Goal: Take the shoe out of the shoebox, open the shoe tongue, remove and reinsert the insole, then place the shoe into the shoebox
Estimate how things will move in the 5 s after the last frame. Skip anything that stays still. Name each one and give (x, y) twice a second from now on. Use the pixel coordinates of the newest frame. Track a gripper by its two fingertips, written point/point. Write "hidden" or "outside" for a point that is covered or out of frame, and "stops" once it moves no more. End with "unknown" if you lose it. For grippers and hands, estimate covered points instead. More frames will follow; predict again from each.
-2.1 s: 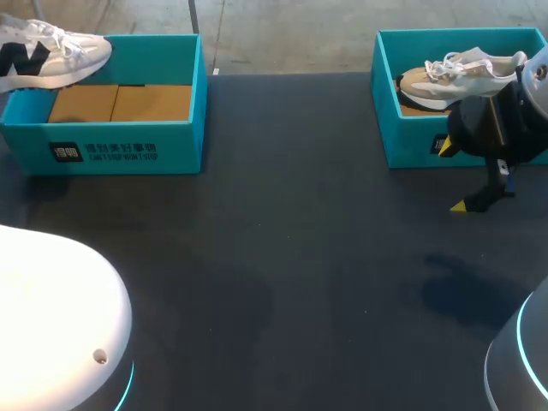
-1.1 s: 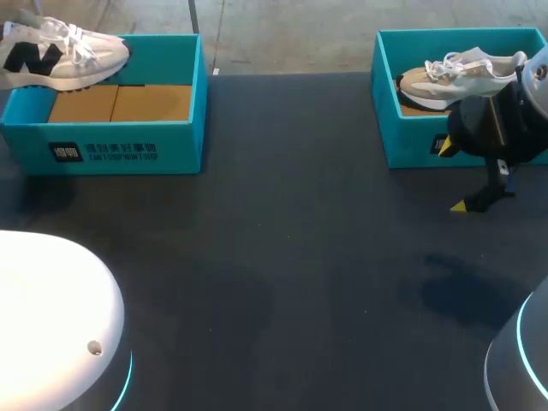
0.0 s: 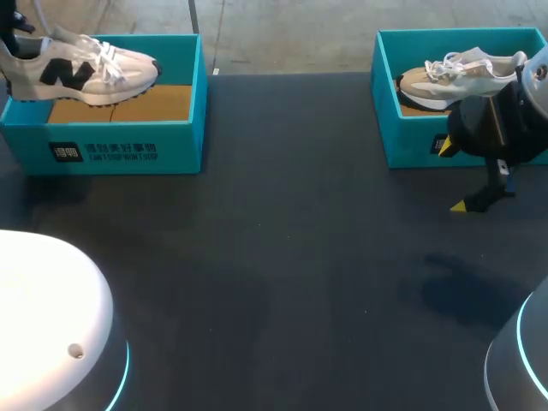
white sneaker with black logo: (79, 70) (88, 77) (95, 81) (101, 85) (106, 92) (108, 98) (107, 106) (106, 113) (105, 119) (106, 122) (107, 125)
robot's left gripper: (6, 65)/outside (17, 69)/(11, 67) (30, 75)/(24, 73) (39, 81)/(32, 80) (44, 89)/(37, 88) (45, 98)/(38, 96) (45, 110)/(38, 109) (42, 119)/(36, 117) (42, 126)/(36, 125) (44, 132)/(37, 131) (56, 132)/(32, 127)

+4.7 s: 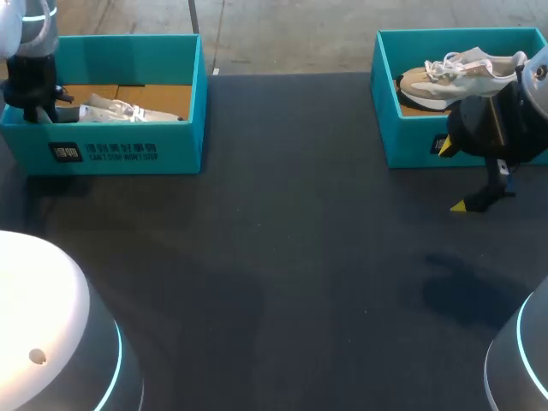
robot's left gripper: (47, 133)/(39, 132) (65, 127)/(29, 121) (60, 104)/(20, 99) (42, 75)/outside (34, 75)/outside (27, 69)/outside (24, 58)/outside (39, 56)/outside (62, 71)/(18, 85) (72, 88)/(27, 102) (72, 89)/(28, 104)
robot's right gripper: (456, 210)/(445, 161) (456, 210)/(445, 161) (456, 210)/(445, 161) (456, 210)/(445, 161) (456, 210)/(445, 161) (456, 210)/(445, 161) (460, 201)/(450, 153) (463, 149)/(459, 104) (471, 108)/(470, 65) (475, 84)/(485, 48) (475, 74)/(495, 49)

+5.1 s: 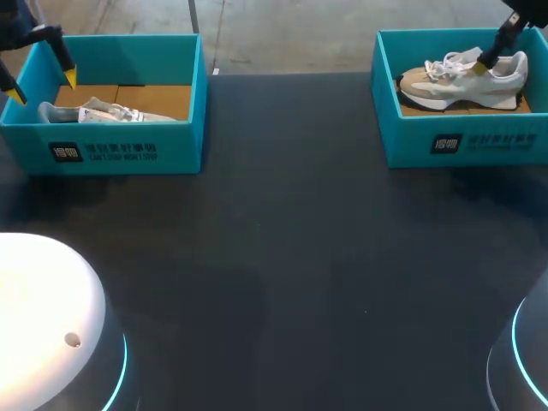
robot's right gripper: (476, 74)/(496, 50) (473, 62)/(500, 42) (475, 45)/(514, 39) (472, 36)/(516, 44) (477, 38)/(520, 45) (494, 47)/(535, 51) (494, 47)/(535, 50) (499, 45)/(539, 48) (511, 57)/(531, 57) (513, 63)/(531, 63) (513, 72)/(531, 71)

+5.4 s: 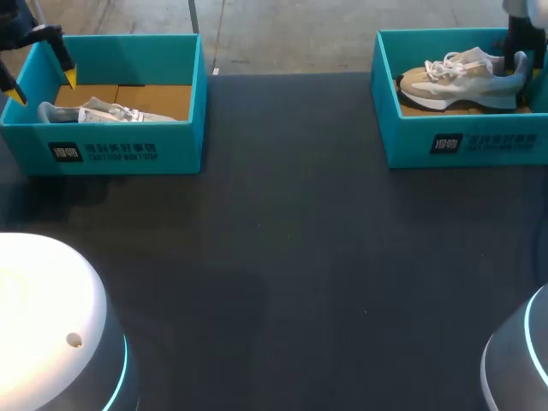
beige and white sneaker: (465, 81) (465, 81) (465, 81) (471, 73) (478, 55) (479, 45) (476, 40) (473, 34) (469, 37) (468, 43) (449, 58)
robot's right gripper: (513, 79)/(530, 78) (512, 86)/(529, 84) (519, 85)/(527, 85) (526, 75)/(533, 74) (540, 57)/(546, 56) outside outside (546, 27)/outside (542, 33)/outside (543, 35)/outside (533, 46)/(542, 45)

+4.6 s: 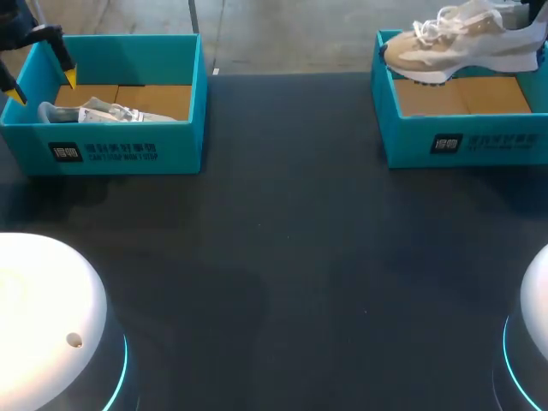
beige and white sneaker: (468, 45) (444, 61) (419, 77) (392, 102) (361, 138) (330, 185) (298, 218) (277, 223) (270, 231) (266, 241) (267, 252)
robot's right gripper: (541, 39)/outside (529, 50)/(538, 49) (501, 70)/(510, 69) (472, 96)/(482, 95) (447, 133)/(457, 132) (419, 176)/(429, 175) (390, 206)/(400, 205) (364, 217)/(374, 216) (364, 216)/(373, 215) (354, 230)/(363, 230) (351, 248)/(360, 248)

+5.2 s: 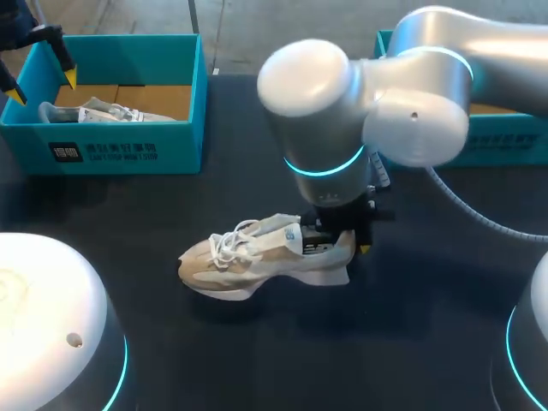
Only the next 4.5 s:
robot's right gripper: (352, 252)/(360, 252) (350, 254)/(358, 253) (349, 258)/(357, 257) (349, 258)/(357, 257) (351, 263)/(358, 263) (330, 261)/(369, 259) (313, 247)/(362, 243) (306, 252)/(353, 236) (310, 254)/(353, 230) (332, 259)/(361, 221)

